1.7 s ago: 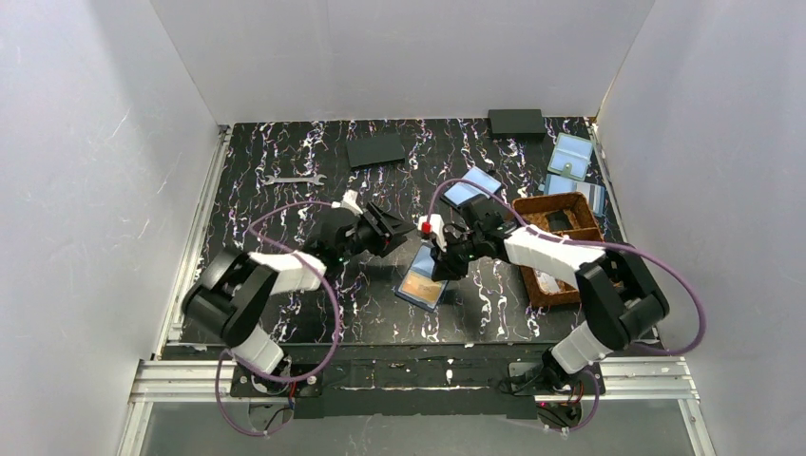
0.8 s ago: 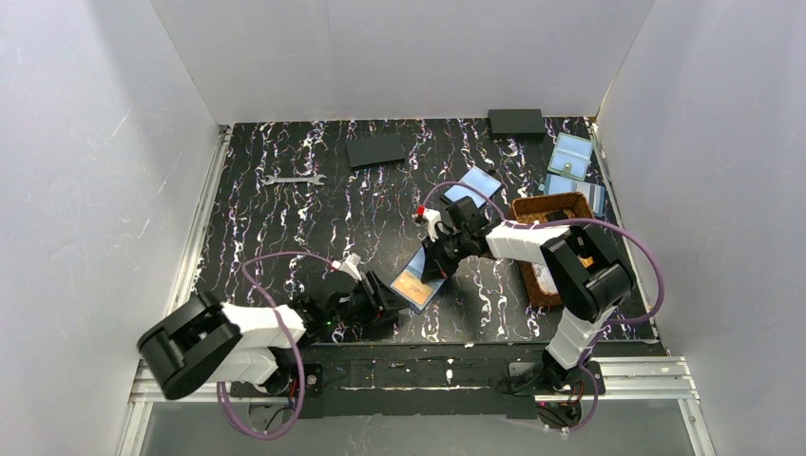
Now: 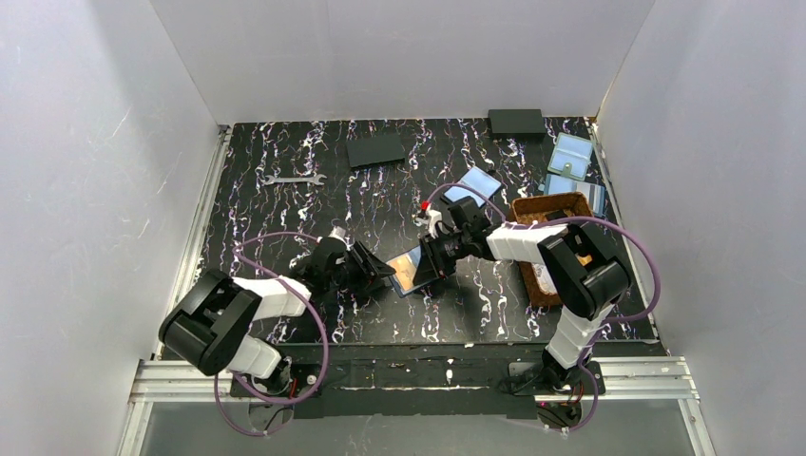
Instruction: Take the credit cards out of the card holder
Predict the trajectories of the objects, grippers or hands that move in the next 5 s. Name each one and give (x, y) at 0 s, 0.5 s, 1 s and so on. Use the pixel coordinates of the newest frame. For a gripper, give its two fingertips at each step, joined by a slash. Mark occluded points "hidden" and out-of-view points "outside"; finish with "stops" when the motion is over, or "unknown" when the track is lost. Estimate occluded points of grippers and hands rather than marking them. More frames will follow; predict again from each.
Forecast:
blue card holder: (414, 270) (418, 269) (421, 268) (424, 265) (426, 262) (430, 265) (434, 269) (436, 267) (437, 265) (434, 266) (429, 267)
orange credit card: (404, 271) (408, 272) (411, 271) (414, 267) (416, 263) hidden hidden hidden (426, 253) (423, 255) (418, 260)
left gripper: (394, 270)/(388, 282) (402, 269)/(393, 282) (408, 267)/(398, 281) (412, 262)/(402, 275) (414, 257)/(405, 270) (417, 255)/(409, 266) (424, 253)/(416, 262) (427, 253)/(417, 261) (430, 250)/(420, 257) (427, 251)/(419, 259) (421, 259)/(416, 265)
right gripper: (413, 282)/(424, 280) (417, 277)/(428, 276) (420, 273)/(431, 273) (422, 269)/(432, 270) (423, 266)/(433, 267) (421, 268)/(431, 269) (419, 269)/(429, 271) (425, 264)/(435, 266) (431, 258)/(440, 262) stops

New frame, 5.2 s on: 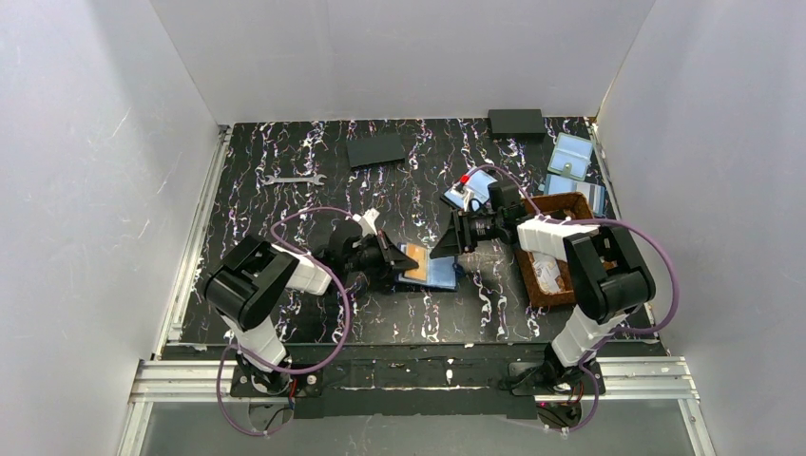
blue card holder: (427, 268) (427, 254) (430, 256) (435, 261) (437, 262) (438, 262) (438, 262) (438, 262) (440, 259) stops

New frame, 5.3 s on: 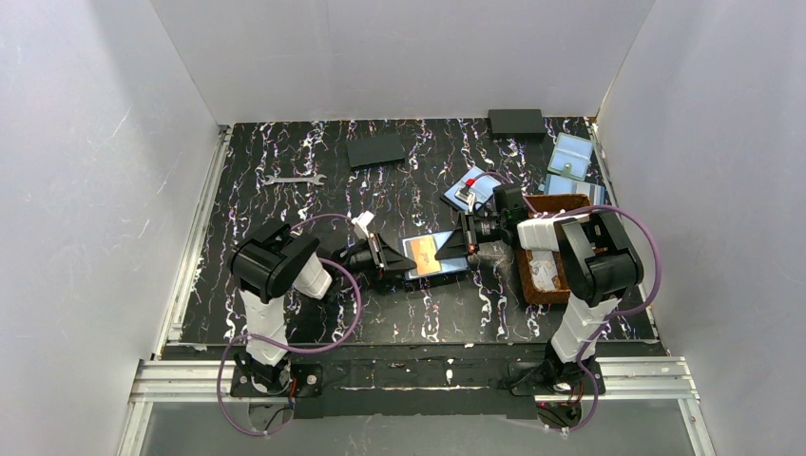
blue card holder: (436, 254) (434, 259) (429, 264) (423, 269) (424, 271) (429, 262) (432, 252) (433, 248) (432, 248) (429, 249) (424, 253)
orange credit card: (426, 256) (426, 259) (421, 264) (414, 269) (416, 271) (422, 262) (424, 251) stops
left gripper: (417, 263)/(413, 268) (416, 266)/(412, 271) (412, 270)/(408, 275) (405, 275)/(401, 280) (407, 277)/(403, 282) (413, 269)/(409, 274) (416, 260)/(412, 265) (414, 258)/(411, 263) (412, 257)/(409, 262) (409, 256)/(405, 261) (403, 258)/(400, 262)

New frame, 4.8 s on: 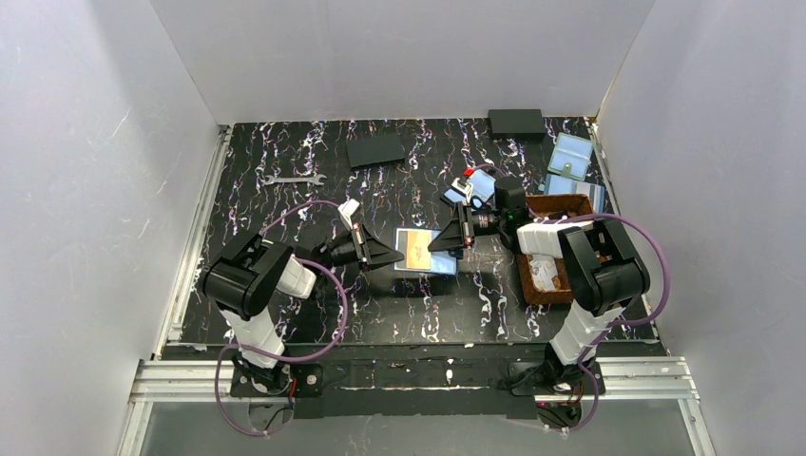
blue card holder: (426, 251) (421, 258) (415, 266) (410, 275) stops
orange credit card: (418, 249) (424, 252) (430, 256) stops
left gripper: (404, 256)/(402, 260) (400, 263)/(397, 267) (395, 271)/(392, 275) (390, 279)/(386, 284) (378, 272)/(370, 284) (366, 263)/(351, 283) (381, 270)/(367, 285) (402, 276)/(392, 284) (419, 268)/(413, 274) (431, 258)/(426, 264) (437, 258)/(432, 263)
right gripper: (427, 247)/(432, 251) (431, 247)/(436, 251) (436, 248)/(441, 251) (441, 248)/(445, 252) (441, 247)/(445, 250) (441, 245)/(445, 248) (441, 242)/(445, 246) (441, 241)/(445, 244) (441, 240)/(445, 244) (442, 240)/(446, 243) (444, 244)/(448, 250)

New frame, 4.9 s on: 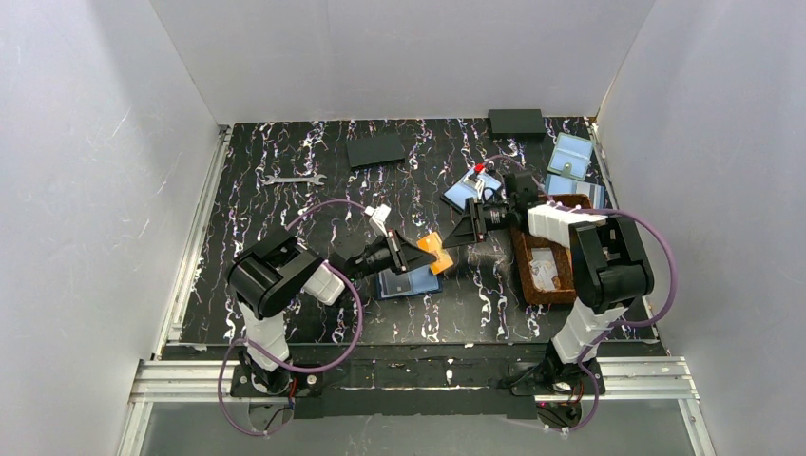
orange credit card: (436, 253) (439, 261) (451, 271) (457, 267) (520, 231) (588, 240) (582, 263) (582, 268) (582, 268) hidden hidden
left gripper: (437, 257)/(432, 262) (440, 265)/(436, 269) (451, 273)/(447, 278) (450, 272)/(446, 277) (429, 261)/(420, 267) (411, 263)/(403, 271) (407, 260)/(399, 267) (406, 262)/(398, 269) (410, 268)/(401, 275) (407, 275)/(397, 281) (405, 276)/(394, 282)
right gripper: (442, 244)/(447, 248) (454, 245)/(457, 264) (460, 254)/(461, 277) (454, 263)/(458, 268) (516, 227)/(521, 232) (588, 233)/(593, 238) (582, 249)/(590, 255) (576, 238)/(589, 251) (514, 254)/(528, 261) (432, 276)/(440, 277) (423, 273)/(431, 275)

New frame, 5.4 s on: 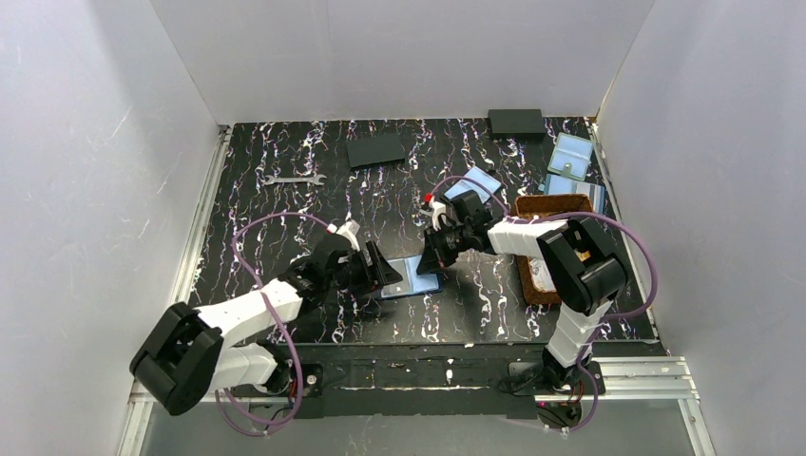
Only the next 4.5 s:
left gripper: (403, 277)/(392, 283) (406, 278)/(394, 285) (410, 277)/(396, 285) (410, 270)/(394, 279) (405, 267)/(390, 278) (407, 269)/(392, 281) (410, 268)/(395, 282) (413, 263)/(396, 274) (418, 255)/(402, 266) (426, 246)/(413, 259)

